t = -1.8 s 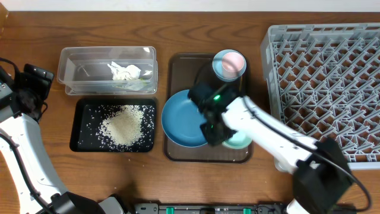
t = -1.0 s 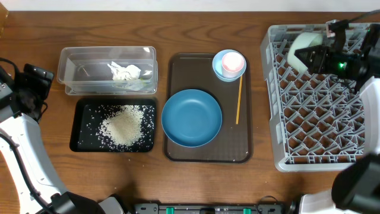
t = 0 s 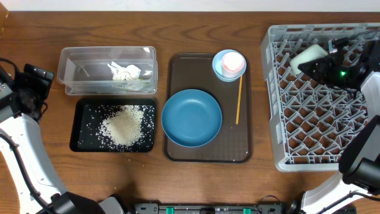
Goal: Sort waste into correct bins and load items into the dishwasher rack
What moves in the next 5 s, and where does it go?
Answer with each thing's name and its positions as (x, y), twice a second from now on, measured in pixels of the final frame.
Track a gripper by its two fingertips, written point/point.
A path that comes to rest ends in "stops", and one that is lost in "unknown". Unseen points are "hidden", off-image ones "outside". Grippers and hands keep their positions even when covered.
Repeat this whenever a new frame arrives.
pale green bowl: (309, 59) (316, 71) (317, 72) (317, 72) (312, 77) stops
dark blue plate: (192, 118) (192, 118) (192, 118) (192, 118) (192, 118) (192, 118) (192, 118) (192, 118) (192, 118) (195, 99) (198, 80)
right gripper: (298, 67)/(302, 62) (315, 80)/(322, 70) (338, 73)/(343, 64) (322, 59)/(327, 48) (319, 75)/(327, 59) (286, 72)/(295, 61) (214, 97)/(225, 88) (166, 133)/(176, 122) (169, 134)/(175, 128) (169, 112)/(174, 107) (169, 90)/(173, 86)

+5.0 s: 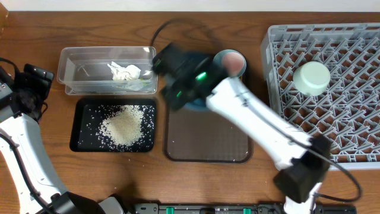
dark blue plate: (198, 80) (308, 58) (353, 57) (361, 64) (363, 70) (369, 83) (371, 94) (368, 99) stops
right gripper: (169, 90)/(173, 86) (292, 53)/(297, 50) (349, 49)/(353, 46) (366, 59)/(370, 57) outside outside outside (351, 63)/(353, 51) (241, 77)/(245, 65) (236, 82)/(245, 77) (235, 84)/(244, 83)

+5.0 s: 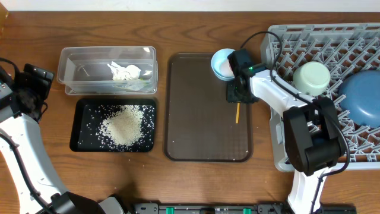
pink cup: (232, 67) (233, 66) (224, 62) hidden (222, 61) hidden (249, 36) (305, 28) (333, 31) (327, 38) (322, 41)
right gripper: (235, 84)/(244, 83) (235, 84)/(244, 83) (234, 76)/(247, 73) (218, 68)/(236, 63) (212, 66)/(230, 61) (215, 67)/(230, 62) (233, 54)/(245, 49) (301, 30)/(311, 25) (334, 30)/(342, 26) (331, 36)/(338, 33) (327, 40)/(334, 37)

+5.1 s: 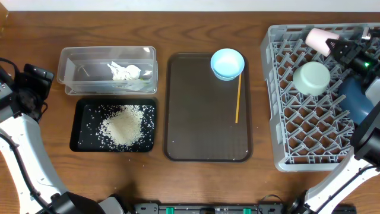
pink cup: (322, 42) (345, 37) (345, 37) (343, 41) (341, 49) (339, 55) hidden hidden (340, 54) stops
right gripper: (326, 40)/(333, 37) (341, 48)/(354, 46) (343, 56)/(355, 52) (342, 58)/(353, 56) (338, 52)/(349, 60) (330, 47)/(340, 60) (305, 46)/(313, 45) (279, 45)/(286, 31) (237, 78)/(250, 75) (231, 93)/(244, 92) (235, 96)/(241, 96)

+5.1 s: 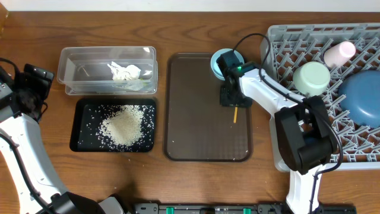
light blue bowl: (227, 64) (227, 64) (227, 64) (227, 64) (227, 64) (227, 64) (227, 64) (228, 65) (230, 67) (231, 70) (234, 71)
wooden chopstick: (237, 96) (249, 84) (277, 55) (296, 42) hidden hidden hidden hidden hidden hidden hidden
right gripper: (236, 96)/(240, 96) (247, 88)/(250, 88) (273, 67)/(277, 67) (292, 62)/(296, 62) (281, 69)/(290, 69) (254, 64)/(265, 64) (212, 71)/(224, 67) (211, 76)/(223, 71) (214, 78)/(222, 74) (216, 80)/(222, 76) (219, 80)/(224, 77)

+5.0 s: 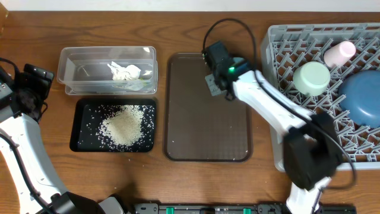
light blue bowl: (234, 71) (306, 85) (305, 101) (308, 101) (311, 101) (311, 101) (306, 101) (307, 102) (309, 104) (307, 102) (308, 100)
right gripper: (219, 80)/(224, 77) (286, 82)/(290, 79) (297, 95)/(301, 92) (301, 95)/(305, 93) (306, 95)/(309, 93) (307, 95)/(311, 94) (302, 95)/(306, 94) stops

